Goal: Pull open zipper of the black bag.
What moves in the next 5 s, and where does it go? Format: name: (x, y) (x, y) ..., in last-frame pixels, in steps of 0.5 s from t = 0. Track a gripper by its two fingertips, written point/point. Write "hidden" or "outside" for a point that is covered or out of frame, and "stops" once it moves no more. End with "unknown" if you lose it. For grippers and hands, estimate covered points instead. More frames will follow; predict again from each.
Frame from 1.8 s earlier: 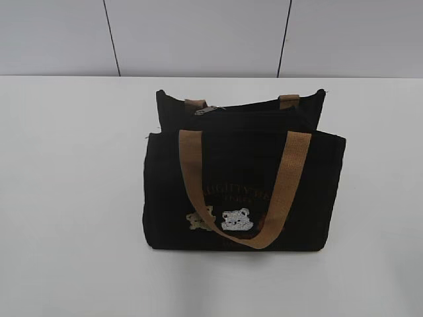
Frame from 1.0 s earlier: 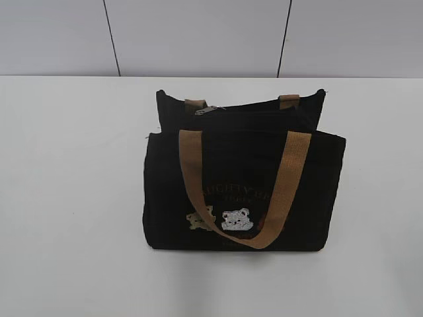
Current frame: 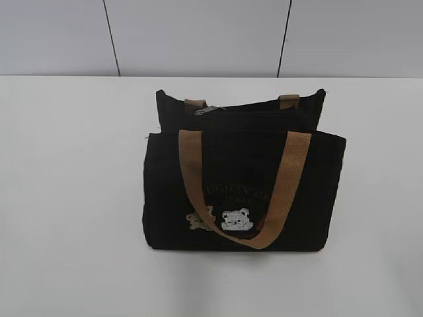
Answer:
robot's left gripper: outside outside outside (64, 55)/(77, 79) (122, 53)/(127, 77) (160, 69)/(161, 92) (162, 86)/(160, 107) (177, 100)/(176, 116) (173, 107)/(173, 110) stops
robot's right gripper: outside outside outside (380, 34)/(390, 16) (280, 20)/(286, 2) (240, 50)/(246, 35) (234, 51)/(240, 37) (230, 56)/(236, 43) (211, 88)/(210, 69) (209, 112)/(207, 94) (200, 128)/(195, 111)

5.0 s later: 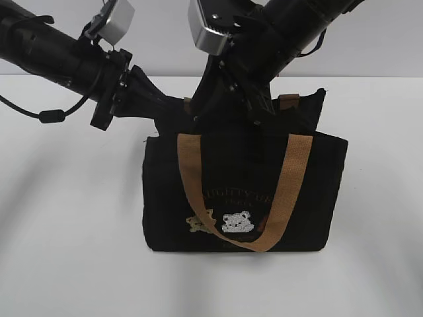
black tote bag with brown straps: (241, 177) (242, 176) (245, 175) (250, 174) stops
robot's left gripper: (173, 109)/(172, 112) (173, 110)/(172, 112) (173, 111)/(173, 113) (172, 114)/(171, 116) (171, 111)/(171, 113) (170, 109)/(170, 111) (145, 60)/(154, 79) (10, 21)/(43, 28) outside outside outside
robot's right gripper: (200, 128)/(195, 111) (203, 125)/(202, 118) (214, 116)/(214, 111) (247, 118)/(247, 118) (308, 108)/(308, 108) (328, 96)/(329, 93) (329, 76)/(336, 58) (396, 45)/(421, 30) outside outside outside

